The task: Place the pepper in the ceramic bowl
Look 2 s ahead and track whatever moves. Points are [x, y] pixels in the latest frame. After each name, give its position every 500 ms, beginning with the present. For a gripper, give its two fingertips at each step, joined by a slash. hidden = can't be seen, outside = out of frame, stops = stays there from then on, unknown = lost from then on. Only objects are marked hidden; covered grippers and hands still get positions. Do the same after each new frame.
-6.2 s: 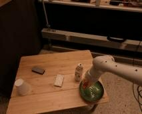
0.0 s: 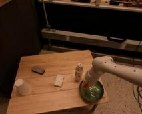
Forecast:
robot's right gripper: [85, 85]/[83, 85] [85, 85]/[83, 85] [85, 85]/[83, 85] [87, 87]/[81, 85] [91, 88]/[76, 84]

